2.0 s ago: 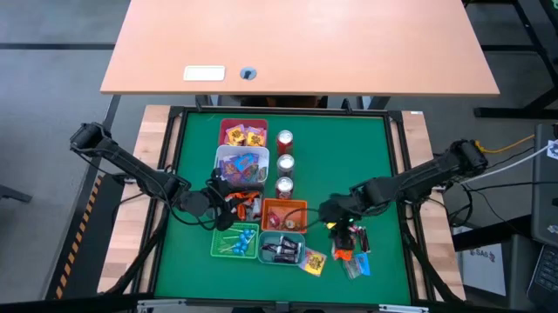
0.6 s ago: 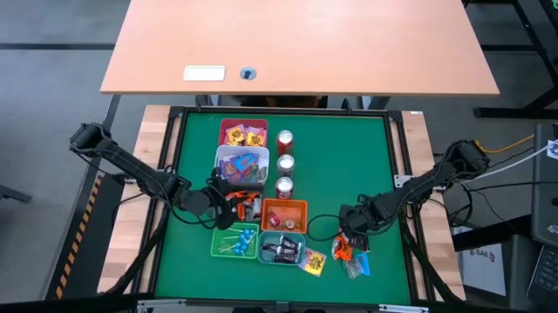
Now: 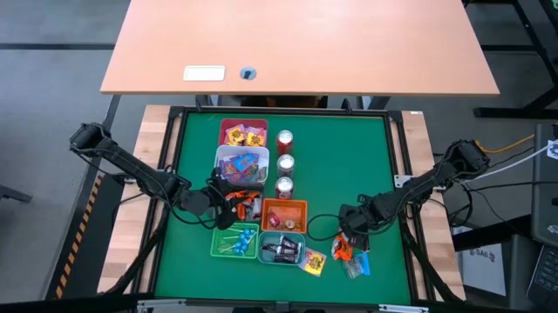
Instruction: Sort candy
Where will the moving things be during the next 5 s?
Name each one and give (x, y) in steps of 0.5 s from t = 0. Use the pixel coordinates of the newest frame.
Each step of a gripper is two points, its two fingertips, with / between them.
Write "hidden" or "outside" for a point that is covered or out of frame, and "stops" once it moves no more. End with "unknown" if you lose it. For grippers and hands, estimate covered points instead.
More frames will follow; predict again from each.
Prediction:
pink wrapped candy: hidden hidden (306, 218) (296, 215) (282, 212) stops
orange and white candy bar: (346, 235) hidden (346, 235) (346, 235) (346, 235) (346, 235) hidden hidden hidden hidden (300, 218)
robot's right gripper: (353, 228)/(354, 224) (334, 229)/(334, 224) (307, 222)/(308, 217) (296, 218)/(297, 212) (291, 220)/(293, 208) (325, 226)/(328, 216) (347, 235)/(350, 225) (348, 241)/(351, 232) (349, 237)/(349, 235) (342, 237)/(342, 237) (307, 221)/(307, 221)

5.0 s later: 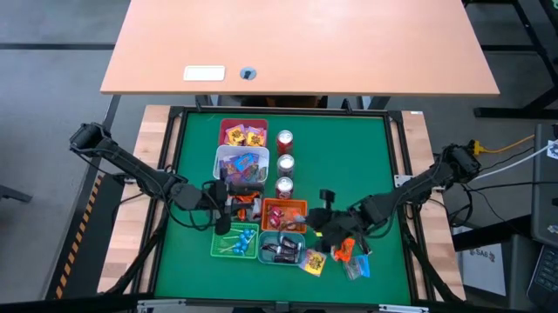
orange and white candy bar: (300, 218) (276, 199) (270, 191) (265, 185) (265, 184) (264, 183) (264, 183) (262, 190) (248, 200) (243, 203) (242, 203)
robot's left gripper: (253, 195)/(254, 203) (254, 195)/(254, 203) (258, 188)/(258, 196) (259, 184)/(259, 192) (261, 177)/(261, 185) (261, 182)/(260, 187) (261, 185)/(261, 185) (261, 188)/(261, 188) (246, 206)/(246, 206) (241, 202)/(241, 206) (241, 201)/(242, 208)
robot's right gripper: (305, 220)/(305, 220) (280, 202)/(280, 201) (269, 195)/(269, 195) (268, 188)/(268, 188) (268, 185)/(268, 185) (268, 185)/(268, 185) (268, 185)/(268, 185) (273, 193)/(273, 185) (305, 209)/(305, 199) (328, 223)/(330, 214) (350, 239)/(354, 231)

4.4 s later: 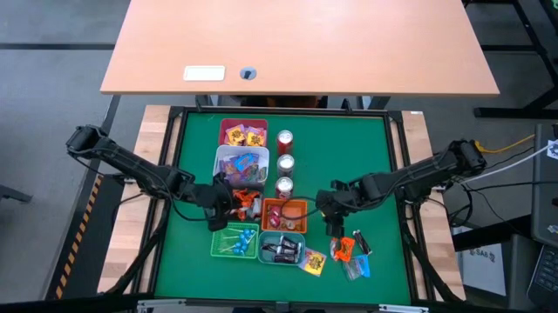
black candy bar: (362, 242) hidden hidden hidden hidden hidden hidden (285, 249) stops
robot's right gripper: (323, 220)/(324, 211) (347, 235)/(351, 227) (353, 244)/(359, 236) (357, 245)/(362, 238) (360, 244)/(362, 241) (350, 250)/(351, 247) (306, 257)/(306, 254) (292, 259)/(292, 254) (300, 269)/(300, 258) (318, 270)/(319, 259) (318, 268)/(319, 258)

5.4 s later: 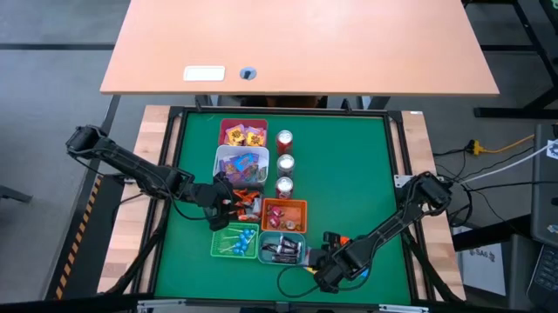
yellow and pink candy packet: (313, 262) (305, 244) (296, 226) (280, 203) (263, 186) (259, 183) (259, 183) (254, 174) (243, 150) (231, 127) (232, 130)
robot's left gripper: (243, 201)/(243, 208) (243, 201)/(243, 208) (251, 204)/(250, 211) (255, 203)/(254, 210) (255, 187)/(256, 194) (256, 182)/(257, 188) (257, 185)/(257, 185) (257, 175)/(257, 175) (246, 139)/(246, 139) (231, 126)/(231, 126) (229, 124)/(232, 126)
robot's right gripper: (320, 267)/(321, 257) (321, 264)/(321, 263) (319, 247)/(319, 247) (288, 202)/(288, 202) (269, 187)/(269, 187) (264, 187)/(264, 187) (264, 190)/(264, 189) (272, 193)/(274, 183) (311, 199)/(312, 190) (335, 215)/(337, 207) (352, 239)/(354, 231)

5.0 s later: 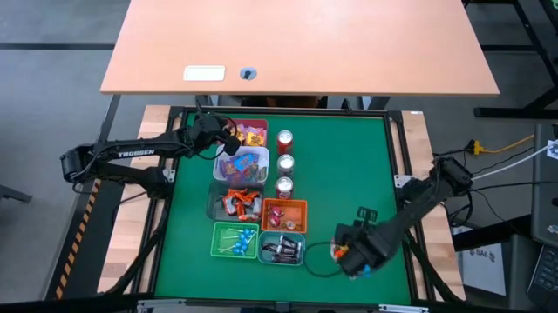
blue and clear candy packet: (357, 266) hidden (357, 266) (357, 266) hidden hidden (320, 230) (296, 214) (275, 193) (256, 172) (244, 160)
robot's left gripper: (229, 124)/(232, 126) (230, 125)/(234, 128) (231, 126)/(235, 129) (231, 126)/(235, 129) (232, 126)/(236, 130) (237, 134)/(241, 137) (242, 142)/(245, 147) (247, 150)/(249, 155) (252, 160)/(254, 165) (239, 162)/(240, 168) (227, 160)/(228, 165)
robot's right gripper: (352, 239)/(354, 231) (358, 270)/(360, 260) (359, 276)/(361, 267) (361, 276)/(363, 268) (362, 272)/(363, 271) (357, 268)/(357, 267) (336, 240)/(336, 240) (307, 218)/(307, 218) (276, 178)/(276, 178) (256, 165)/(256, 165) (243, 167)/(243, 167)

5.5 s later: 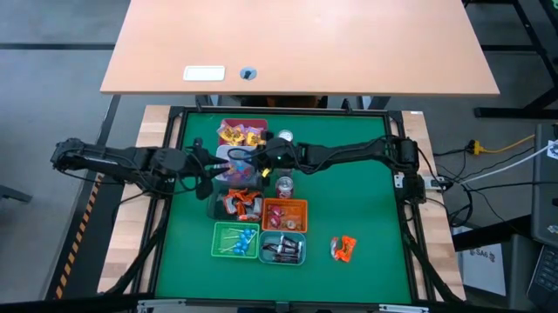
orange candy packet: (346, 249) (346, 249) (346, 249) hidden hidden hidden hidden hidden hidden hidden (252, 202)
robot's right gripper: (245, 160)/(245, 154) (261, 170)/(261, 162) (315, 220)/(315, 212) (352, 243)/(351, 235) (356, 245)/(353, 237) (350, 251)/(348, 243) (352, 253)/(350, 246) (351, 251)/(351, 250) (342, 248)/(342, 247) (280, 221)/(280, 221) (253, 204)/(253, 203)

